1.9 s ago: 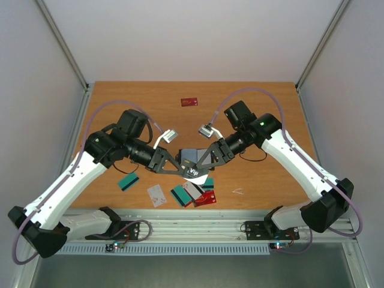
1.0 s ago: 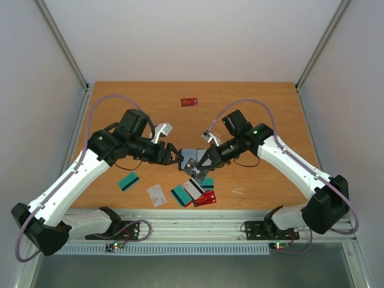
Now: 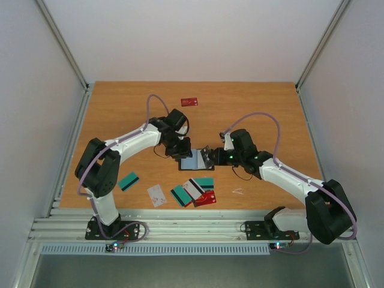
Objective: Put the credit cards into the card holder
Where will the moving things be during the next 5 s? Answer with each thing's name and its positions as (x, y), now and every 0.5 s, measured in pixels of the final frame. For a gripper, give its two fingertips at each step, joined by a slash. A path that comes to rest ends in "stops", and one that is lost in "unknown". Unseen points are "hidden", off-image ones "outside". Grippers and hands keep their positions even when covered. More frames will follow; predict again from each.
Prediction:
black VIP card: (207, 157) (203, 157) (205, 160) (203, 158) (202, 156) (200, 155) (198, 154) (196, 154) stops
robot's left gripper: (187, 158)/(192, 157) (185, 158)/(188, 158) (184, 159)/(185, 159) stops
robot's right gripper: (209, 156)/(209, 156) (204, 156)/(204, 156) (204, 159)/(204, 159) (202, 158)/(202, 158) (201, 155)/(201, 155) (200, 154)/(200, 154) (200, 153)/(200, 153) (198, 154)/(198, 154) (197, 154)/(197, 154) (195, 156)/(196, 156) (195, 156)/(200, 154)

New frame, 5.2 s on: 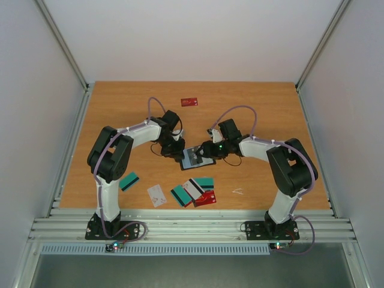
robot's left gripper: (184, 159)/(184, 159) (184, 159)/(184, 159) (184, 159)/(184, 159) (184, 159)/(184, 159) (184, 159)/(184, 159) (179, 156)/(186, 156) (180, 155)/(187, 154) (181, 157)/(188, 156) (182, 158)/(189, 156) stops
robot's right gripper: (196, 156)/(202, 154) (199, 149)/(203, 146) (202, 155)/(203, 155) (199, 156)/(199, 156) (196, 157)/(197, 157) (196, 156)/(197, 156) (195, 151)/(195, 150) (194, 153)/(196, 152) (195, 157)/(195, 157) stops

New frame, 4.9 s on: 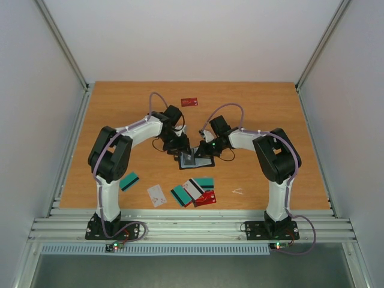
robot's left gripper: (182, 155)/(191, 154) (182, 156)/(191, 155) (184, 155)/(192, 154) (188, 152)/(193, 152) (189, 151)/(197, 151) (193, 149)/(200, 149) (203, 149)/(210, 149) (200, 150)/(207, 151) (174, 155)/(182, 156) (172, 172)/(181, 174) (151, 184)/(167, 183)
robot's right gripper: (195, 157)/(195, 157) (194, 157)/(194, 157) (194, 157)/(194, 157) (195, 156)/(195, 156) (198, 155)/(198, 155) (202, 150)/(202, 150) (223, 144)/(223, 144) (224, 145)/(224, 145) (224, 149)/(224, 149) (217, 166)/(222, 165) (195, 189)/(200, 186)

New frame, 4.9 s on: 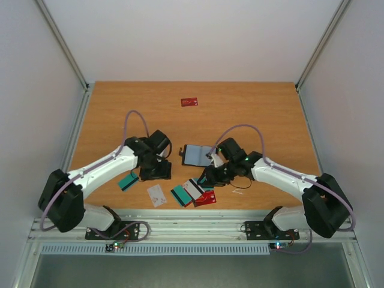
white patterned card: (157, 196) (157, 196) (157, 196) (158, 196) (158, 197) (161, 199) (163, 199) (164, 199) (165, 199) (168, 195) (167, 191)
teal card with black stripe: (181, 196) (181, 196) (181, 196) (181, 196) (181, 196) (181, 196) (181, 196) (181, 195) (182, 194) (180, 190) (178, 186)
robot's left gripper: (155, 179)/(171, 179) (148, 187)/(162, 186) (149, 187)/(162, 186) (151, 189)/(163, 187) (152, 192)/(164, 190) (156, 196)/(166, 195) (156, 198)/(166, 197) (157, 199)/(164, 198) (158, 200)/(164, 199) (158, 200)/(164, 199) (158, 195)/(164, 194)
robot's right gripper: (198, 186)/(203, 183) (190, 200)/(195, 197) (176, 210)/(184, 206) (162, 209)/(171, 208) (160, 213)/(170, 212) (161, 210)/(170, 210) (165, 210)/(170, 211) (166, 211)/(169, 211) (169, 211)/(171, 211) (172, 203)/(172, 203) (170, 198)/(170, 198)

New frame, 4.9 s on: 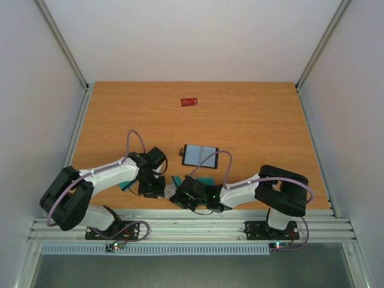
white patterned card: (168, 191) (165, 191) (168, 181) (186, 157) (196, 139) (195, 136) (195, 123) (199, 110) (198, 106) (197, 105) (205, 101)
robot's left gripper: (159, 198)/(164, 197) (155, 183)/(163, 183) (156, 174)/(166, 173) (164, 159)/(176, 158) (171, 138)/(177, 135) (183, 135)/(184, 134) (182, 124)/(182, 124) (189, 111)/(189, 111) (186, 108)/(186, 108) (186, 107)/(186, 107) (183, 117)/(184, 111)
robot's right gripper: (171, 199)/(171, 199) (168, 199)/(168, 199) (170, 193)/(170, 193) (197, 162)/(197, 162) (205, 148)/(205, 148) (204, 147)/(204, 147) (202, 136)/(205, 135) (195, 117)/(199, 118) (196, 110)/(200, 111) (198, 107)/(199, 108) (204, 103)/(204, 103)

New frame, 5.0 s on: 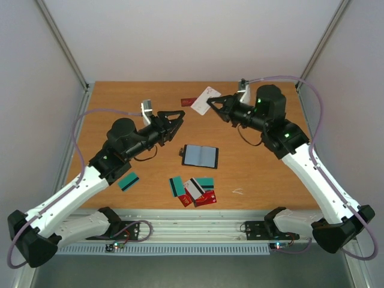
white patterned card: (206, 101) (227, 122) (219, 144) (211, 149) (207, 152) (206, 153) stops
robot's left gripper: (182, 119)/(184, 113) (183, 142)/(192, 140) (190, 147)/(196, 147) (190, 149)/(193, 149) (187, 153)/(189, 153) (185, 155)/(187, 156) stops
robot's right gripper: (208, 102)/(208, 102) (229, 122)/(229, 122) (219, 143)/(219, 143) (210, 149)/(210, 149) (208, 153)/(208, 153) (207, 154)/(207, 154) stops

